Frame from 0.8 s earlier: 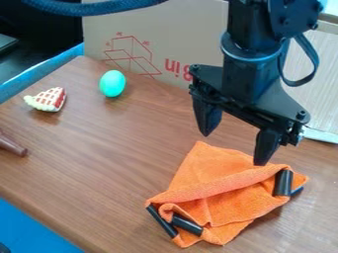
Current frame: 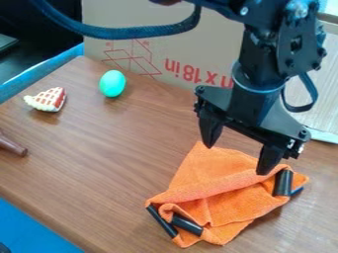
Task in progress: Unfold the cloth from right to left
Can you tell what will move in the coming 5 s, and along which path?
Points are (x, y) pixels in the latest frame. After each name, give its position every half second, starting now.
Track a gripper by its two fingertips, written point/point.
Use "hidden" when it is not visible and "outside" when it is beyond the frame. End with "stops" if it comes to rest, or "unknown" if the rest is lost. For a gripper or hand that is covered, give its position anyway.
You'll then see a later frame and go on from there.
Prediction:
orange cloth: (222, 192) (222, 192) (222, 192) (222, 192) (222, 192) (221, 192) (218, 191) (215, 190) (211, 188) (205, 187) (192, 186)
black robot gripper: (209, 147)/(261, 174) (235, 165)/(288, 188) (261, 173)/(310, 191) (262, 174)/(308, 188) (252, 174)/(298, 185) (263, 187)/(278, 191) (261, 185)/(268, 184) (250, 169)/(258, 166) (203, 157)/(210, 153) (148, 149)/(156, 144) (110, 144)/(122, 137)

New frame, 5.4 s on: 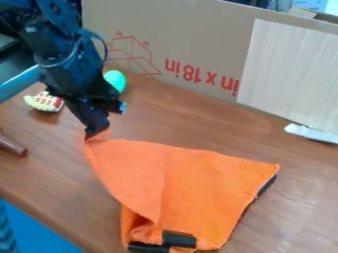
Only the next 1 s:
orange cloth: (180, 187) (163, 188) (141, 186)
black robot gripper: (88, 139)/(105, 130) (70, 137)/(91, 129) (46, 133)/(69, 123)

